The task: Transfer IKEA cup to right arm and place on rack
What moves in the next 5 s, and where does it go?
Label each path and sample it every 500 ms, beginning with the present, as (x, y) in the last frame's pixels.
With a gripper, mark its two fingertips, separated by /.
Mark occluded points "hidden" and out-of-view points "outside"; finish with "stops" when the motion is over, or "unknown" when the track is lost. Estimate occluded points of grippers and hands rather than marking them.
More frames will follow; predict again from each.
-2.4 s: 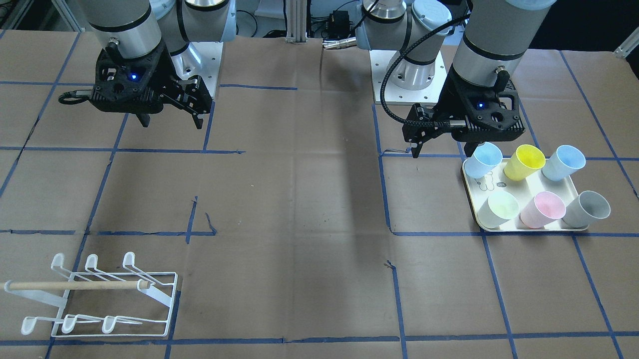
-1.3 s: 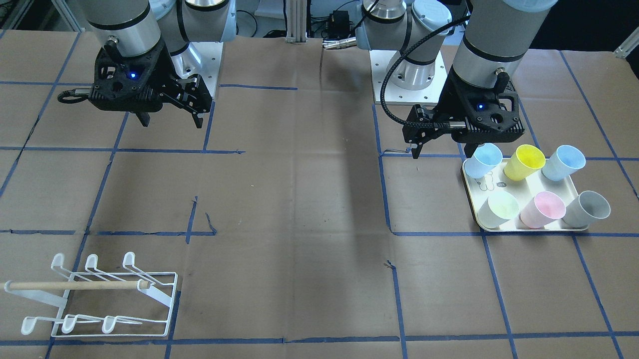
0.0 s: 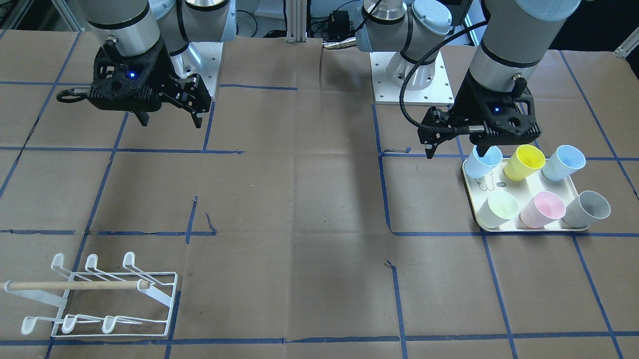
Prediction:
white plastic cup: (497, 208) (497, 208) (497, 208) (497, 208) (497, 208) (497, 208) (497, 208) (496, 208) (510, 204) (533, 198) (552, 193)
robot's left gripper: (478, 154)/(431, 156) (525, 158)/(481, 160) (556, 163)/(515, 164) (535, 185)/(498, 187) (516, 200)/(481, 202) (509, 205)/(475, 206) (502, 204)/(474, 204) (489, 202)/(480, 202) (499, 196)/(498, 196) (546, 171)/(545, 171) (540, 180)/(539, 180)
robot's right gripper: (197, 124)/(149, 122) (197, 124)/(149, 122) (197, 124)/(149, 122) (198, 124)/(150, 122) (198, 124)/(150, 123) (198, 124)/(150, 123) (198, 124)/(150, 122) (198, 124)/(150, 122) (198, 125)/(150, 123) (205, 143)/(156, 144) (223, 168)/(179, 170)

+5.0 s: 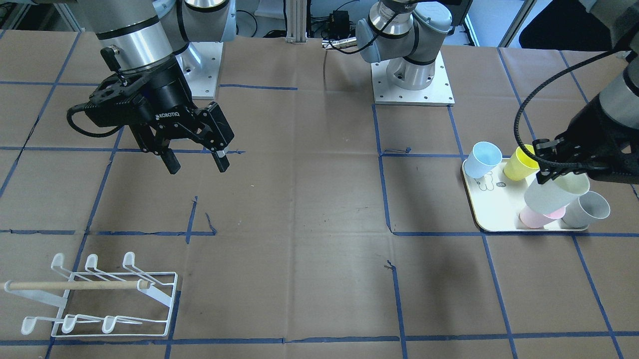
white plastic cup: (555, 192) (480, 203) (405, 213) (338, 219) (313, 194) (289, 169) (284, 165) stops
robot's left gripper: (542, 179)/(541, 179) (471, 208)/(470, 207) (391, 206)/(390, 205) (334, 193)/(333, 192) (314, 169)/(314, 168) (291, 148)/(290, 146) (287, 145)/(287, 144) stops
robot's right gripper: (222, 167)/(178, 169) (235, 174)/(203, 178) (235, 158)/(223, 169) (230, 153)/(228, 165) (228, 157)/(230, 166) (242, 163)/(248, 166) (250, 164)/(257, 166) (256, 163)/(262, 166) (266, 171)/(270, 173) (267, 174)/(271, 175) (271, 176)/(273, 177)

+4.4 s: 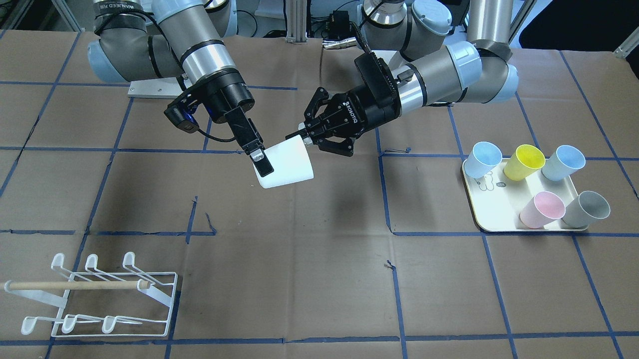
white plastic cup: (284, 164) (285, 162) (285, 162) (285, 165) (244, 189) (192, 218) (109, 255) (88, 279) (90, 300) (92, 320) (99, 327)
robot's left gripper: (287, 144)/(287, 143) (287, 143)/(287, 142) (290, 148)/(285, 135) (307, 159)/(287, 118) (372, 184)/(340, 141) (434, 221)/(390, 190) (455, 226)/(407, 214) (464, 173)/(416, 170) (463, 148)/(416, 148) (479, 136)/(434, 138) (518, 124)/(477, 127)
robot's right gripper: (267, 173)/(271, 174) (271, 176)/(273, 177) (272, 176)/(274, 177) (271, 178)/(273, 180) (245, 203)/(243, 206) (186, 227)/(175, 233) (106, 260)/(78, 263) (64, 305)/(23, 307) (69, 336)/(27, 338) (96, 339)/(55, 342) (109, 336)/(70, 339)

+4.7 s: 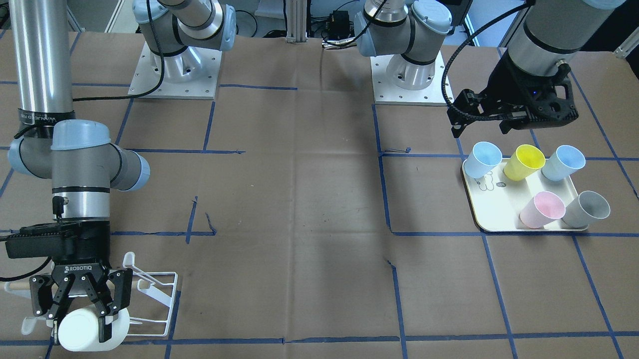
white plastic cup: (93, 328) (103, 327) (113, 326) (119, 325) stops
light blue plastic cup: (483, 160) (483, 160) (483, 160) (483, 160) (483, 160) (483, 160) (483, 160) (482, 161) (500, 155) (514, 153) (497, 176)
robot's left gripper: (498, 131)/(454, 135) (524, 122)/(484, 124) (515, 124)/(479, 125) (507, 134)/(473, 134) (498, 151)/(465, 150) (490, 159)/(459, 157) (489, 160)/(459, 160) (482, 161)/(467, 162) (481, 154)/(480, 154) (516, 140)/(515, 140) (552, 146)/(551, 146)
robot's right gripper: (101, 339)/(61, 342) (114, 333)/(69, 336) (112, 329)/(56, 333) (106, 317)/(50, 321) (116, 283)/(62, 286) (158, 243)/(108, 246) (164, 187)/(114, 186) (167, 134)/(118, 131) (185, 121)/(135, 120) stops

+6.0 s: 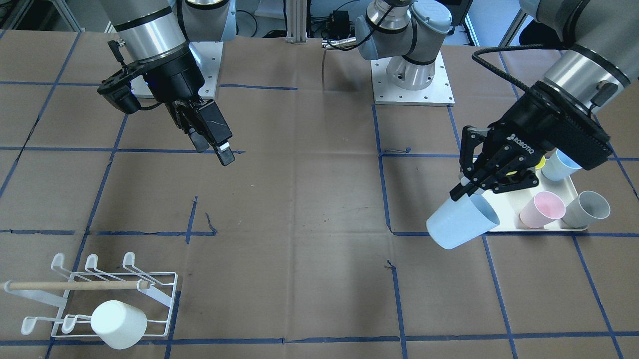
light blue plastic cup: (462, 220) (400, 210) (347, 198) (322, 184) (318, 180) (315, 177) stops
robot's left gripper: (456, 200)/(455, 199) (390, 185)/(389, 184) (344, 173)/(343, 172) (320, 160)/(319, 159) (313, 149)/(312, 148) stops
robot's right gripper: (227, 161)/(205, 149) (235, 164)/(228, 156) (240, 154)/(249, 149) (248, 143)/(259, 142) (265, 154)/(276, 147) (275, 163)/(284, 153) (288, 164)/(293, 153) (293, 172)/(298, 160) (298, 180)/(302, 167) (300, 182)/(304, 170) (306, 181)/(308, 171)

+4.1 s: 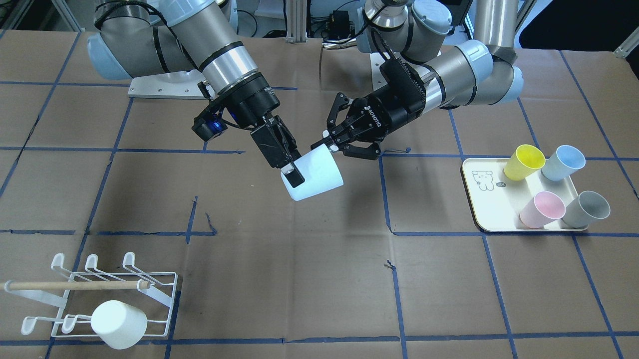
light blue plastic cup: (313, 174) (314, 173) (315, 172) (318, 170) (321, 168) (314, 173) (271, 191) (205, 217) (113, 252) (31, 287) (12, 320)
robot's left gripper: (312, 152)/(312, 151) (312, 152)/(312, 151) (313, 151)/(312, 150) (320, 159)/(308, 139) (328, 162)/(307, 128) (359, 171)/(328, 128) (418, 190)/(379, 150) (470, 236)/(423, 204) (476, 252)/(423, 234) (460, 200)/(409, 193) (456, 152)/(408, 147)
robot's right gripper: (298, 182)/(302, 168) (302, 182)/(305, 170) (309, 179)/(311, 169) (314, 176)/(314, 167) (314, 176)/(314, 167) (310, 179)/(312, 170) (268, 201)/(275, 190) (196, 225)/(200, 219) (113, 247)/(98, 246) (29, 293)/outside outside

